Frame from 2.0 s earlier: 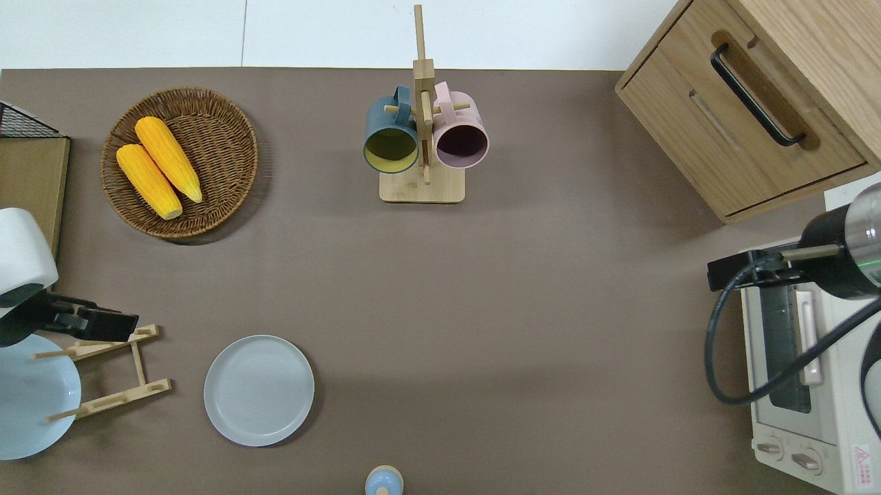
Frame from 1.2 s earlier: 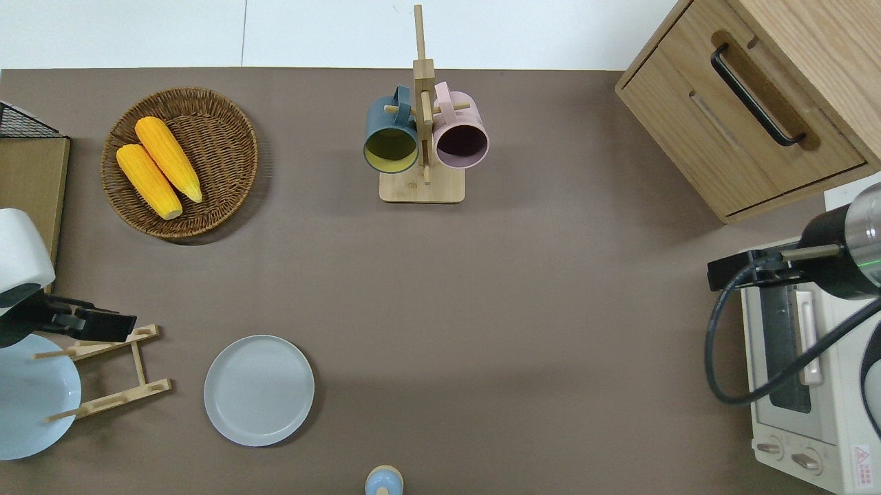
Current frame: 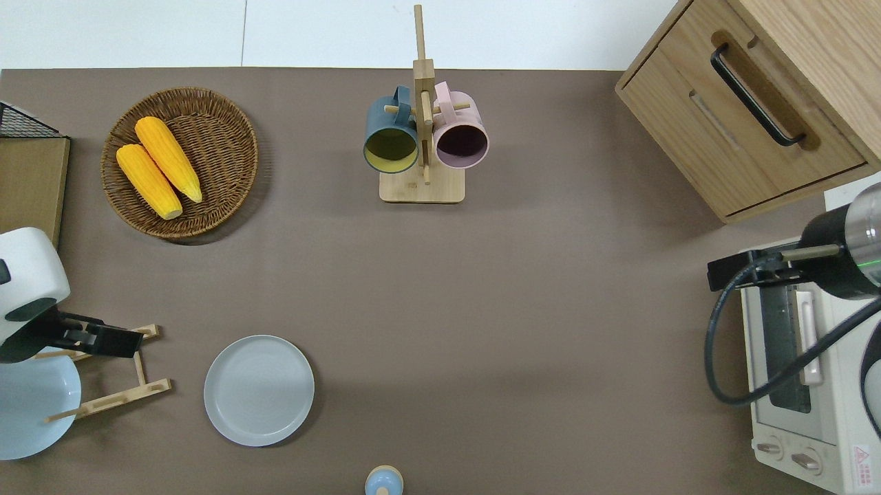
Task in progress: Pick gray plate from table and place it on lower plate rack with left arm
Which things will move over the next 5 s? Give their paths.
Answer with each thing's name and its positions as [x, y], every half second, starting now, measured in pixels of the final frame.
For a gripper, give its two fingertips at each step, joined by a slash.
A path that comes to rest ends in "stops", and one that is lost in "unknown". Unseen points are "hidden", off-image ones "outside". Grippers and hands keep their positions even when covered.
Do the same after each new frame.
robot's left gripper: [138, 346]/[69, 330] [164, 367]/[100, 352] [188, 377]/[129, 364] [206, 387]/[151, 375] [215, 390]/[163, 379] [224, 391]/[174, 380] [232, 387]/[183, 376] [232, 385]/[190, 375] [219, 378]/[215, 377] [217, 379]/[217, 379] [211, 384]/[211, 384]

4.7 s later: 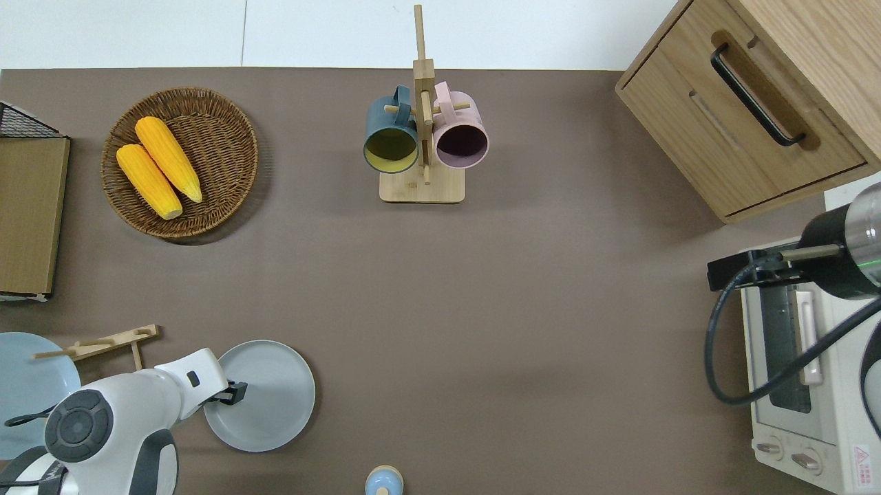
gray plate: [259, 396] [247, 399] [235, 403] [209, 400] [198, 401] [132, 400] [69, 388] [38, 379] [35, 374] [44, 370] [58, 368]
robot's left gripper: [217, 381]/[217, 381] [205, 385]/[205, 385] [188, 388]/[188, 388] [156, 384]/[156, 384] [128, 386]/[128, 386] [72, 385]/[72, 385] outside outside outside outside outside

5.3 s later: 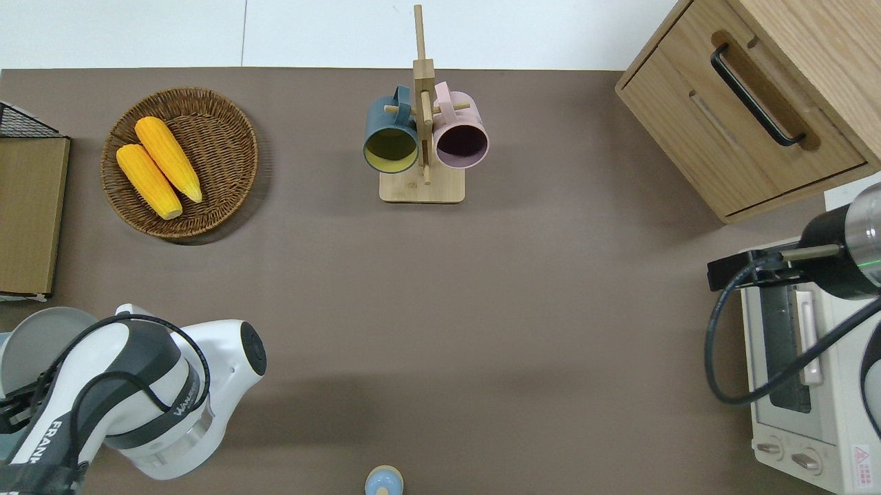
gray plate: [63, 368] [87, 374] [93, 374] stops
robot's left gripper: outside [23, 417]/[23, 417] [32, 408]/[20, 418] [54, 377]/[11, 411] [72, 319]/outside [122, 314]/[21, 334] [166, 323]/[72, 329] [147, 305]/[61, 285] [155, 278]/[76, 248] [147, 271]/[72, 242] [145, 273]/[69, 244]

